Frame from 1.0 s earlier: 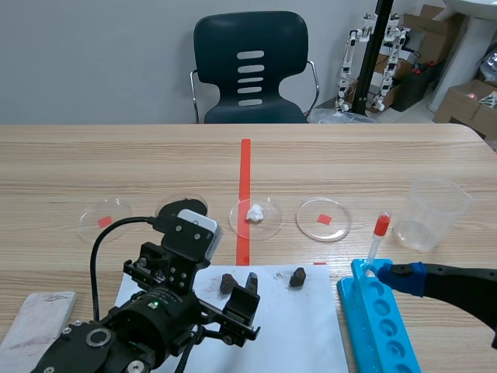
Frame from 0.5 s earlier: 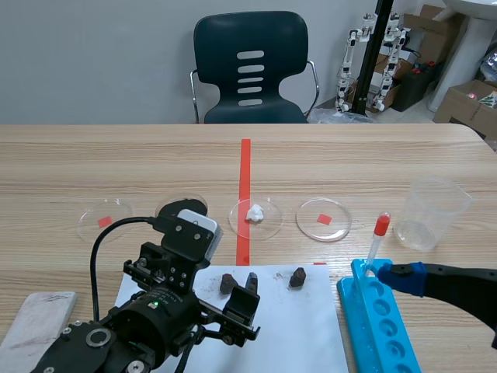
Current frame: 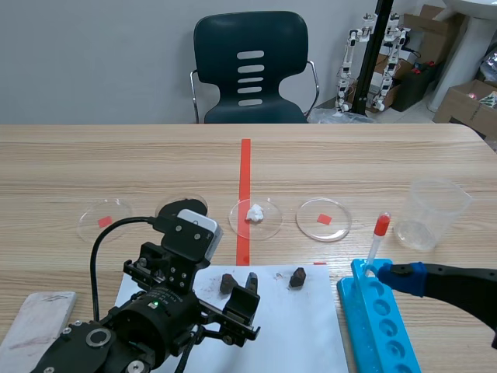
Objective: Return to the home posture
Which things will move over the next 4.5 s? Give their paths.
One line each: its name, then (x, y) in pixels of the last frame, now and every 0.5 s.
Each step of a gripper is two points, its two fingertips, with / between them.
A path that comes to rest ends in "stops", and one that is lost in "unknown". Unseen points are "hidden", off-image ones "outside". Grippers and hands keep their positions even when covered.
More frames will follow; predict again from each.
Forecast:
robot's left gripper: (202, 256)/(248, 275) (203, 255)/(249, 277) (164, 258)/(216, 292) (88, 252)/(156, 303) (37, 272)/(107, 326) (42, 249)/(112, 301) (49, 254)/(117, 308) stops

